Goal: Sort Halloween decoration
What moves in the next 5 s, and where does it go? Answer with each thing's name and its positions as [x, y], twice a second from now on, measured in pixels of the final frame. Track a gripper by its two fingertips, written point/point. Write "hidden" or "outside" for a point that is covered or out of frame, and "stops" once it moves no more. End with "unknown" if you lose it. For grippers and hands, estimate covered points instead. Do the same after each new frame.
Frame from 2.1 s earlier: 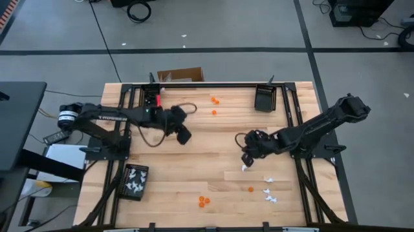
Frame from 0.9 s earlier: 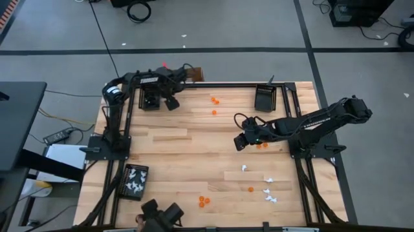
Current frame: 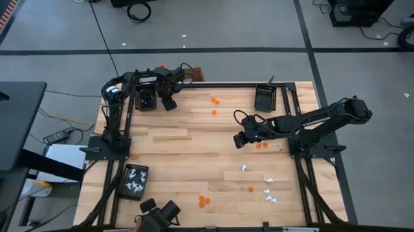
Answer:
white ghost decoration: [244, 168] [244, 168] [244, 168] [244, 168] [244, 168] [244, 168] [242, 170] [239, 174] [236, 177] stops
robot's left gripper: [163, 98]/[165, 102] [163, 102]/[164, 104] [162, 123]/[162, 125] [136, 163]/[137, 165] [130, 178]/[133, 182] [171, 158]/[174, 164] [199, 146]/[201, 153] [198, 149]/[200, 156] [205, 150]/[205, 159] [234, 172]/[230, 179] [242, 175]/[238, 182]
robot's right gripper: [235, 138]/[237, 137] [235, 138]/[237, 137] [235, 138]/[237, 137] [235, 141]/[238, 139] [235, 142]/[238, 140] [243, 161]/[245, 158] [245, 174]/[246, 168] [246, 173]/[245, 165] [243, 175]/[244, 167] [251, 172]/[255, 165] [257, 172]/[261, 166]

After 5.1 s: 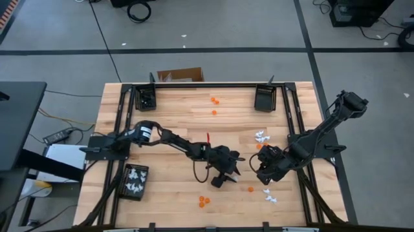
white ghost decoration: [235, 178] [236, 179] hidden hidden hidden hidden [137, 175] stops
white ghost decoration: [269, 180] [269, 180] [270, 180] [270, 180] [270, 180] hidden hidden hidden hidden [213, 155] [211, 148]
robot's left gripper: [240, 176]/[236, 183] [237, 178]/[234, 183] [225, 170]/[224, 173] [160, 172]/[160, 175] [132, 173]/[133, 177] [141, 168]/[144, 177] [175, 154]/[178, 163] [176, 152]/[179, 161] [171, 152]/[174, 161] [193, 149]/[194, 160] [205, 135]/[205, 150]
robot's right gripper: [257, 172]/[261, 166] [258, 172]/[262, 166] [258, 171]/[262, 165] [257, 166]/[260, 161] [259, 171]/[262, 165] [274, 191]/[276, 185] [272, 184]/[272, 177] [269, 185]/[269, 180] [257, 179]/[258, 177] [214, 157]/[215, 155] [208, 146]/[208, 144]

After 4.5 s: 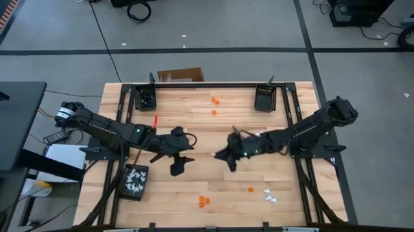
white ghost decoration: [213, 155] [211, 148] [208, 143] [208, 142] [208, 140] [208, 140] [208, 140] [208, 140] [204, 137] hidden hidden
robot's left gripper: [193, 149]/[194, 160] [205, 135]/[205, 150] [209, 135]/[209, 149] [210, 136]/[210, 146] [210, 134]/[210, 143] [210, 134]/[210, 143] [210, 134]/[210, 143] [210, 136]/[210, 142] [206, 133]/[206, 139] [159, 154]/[160, 159] [133, 176]/[136, 182]
robot's right gripper: [214, 157]/[215, 155] [208, 146]/[208, 144] [207, 144]/[207, 143] [207, 142]/[207, 141] [207, 142]/[207, 141] [207, 142]/[207, 141] [207, 141]/[207, 140] [207, 141]/[207, 140] [206, 138]/[207, 136] [212, 149]/[214, 147] [218, 160]/[221, 158]

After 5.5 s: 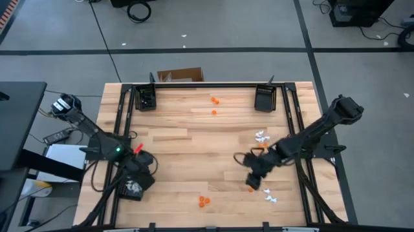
white ghost decoration: [267, 191] [267, 191] hidden hidden hidden [208, 149] [208, 147] hidden hidden hidden hidden
robot's left gripper: [141, 176]/[147, 184] [173, 161]/[177, 167] [176, 156]/[181, 161] [179, 155]/[183, 161] [193, 143]/[195, 152] [204, 143]/[204, 154] [205, 138]/[207, 145] [207, 137]/[209, 140] [208, 136]/[209, 137] [208, 135]/[209, 135] [209, 131]/[209, 131]
robot's right gripper: [247, 185]/[250, 180] [271, 192]/[271, 185] [269, 197]/[268, 189] [267, 193]/[266, 190] [234, 170]/[235, 168] [211, 154]/[211, 151] [206, 146]/[206, 144] [204, 142]/[204, 139] [203, 137]/[203, 135] [203, 132]/[204, 130] [203, 129]/[205, 124]

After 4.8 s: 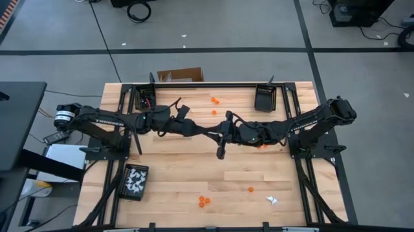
robot's left gripper: [209, 133]/[209, 133] [209, 126]/[209, 125] [196, 134]/[197, 134] [184, 138]/[186, 140] [193, 121]/[198, 125] [209, 117]/[214, 120] [226, 102]/[233, 103] [231, 92]/[234, 98] [227, 96]/[229, 103] [222, 94]/[224, 98] [208, 81]/[209, 86]
robot's right gripper: [203, 130]/[204, 127] [204, 128]/[208, 120] [220, 129]/[225, 122] [235, 132]/[242, 127] [251, 120]/[257, 116] [254, 129]/[260, 125] [258, 125]/[264, 121] [262, 125]/[269, 121] [263, 122]/[270, 119] [262, 121]/[269, 118] [232, 109]/[234, 103]

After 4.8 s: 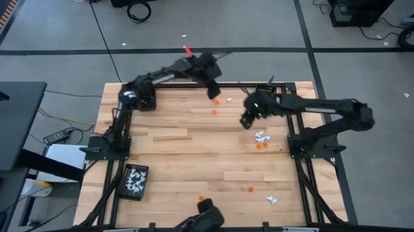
white ghost decoration: [229, 100] hidden hidden hidden hidden hidden hidden hidden hidden hidden [129, 173]
robot's left gripper: [217, 86]/[220, 90] [199, 91]/[199, 95] [193, 103]/[194, 107] [200, 96]/[202, 101] [202, 95]/[204, 99] [198, 98]/[200, 102] [177, 96]/[180, 100] [154, 108]/[158, 113] [142, 112]/[145, 117] [142, 107]/[146, 113] [143, 107]/[147, 112]
robot's right gripper: [241, 116]/[245, 111] [229, 105]/[230, 99] [228, 105]/[228, 99] [230, 103]/[230, 98] [228, 103]/[228, 101] [224, 101]/[225, 100] [205, 117]/[206, 115] [178, 144]/[178, 142] [149, 156]/[150, 153] [144, 165]/[144, 163] [144, 166]/[144, 163]

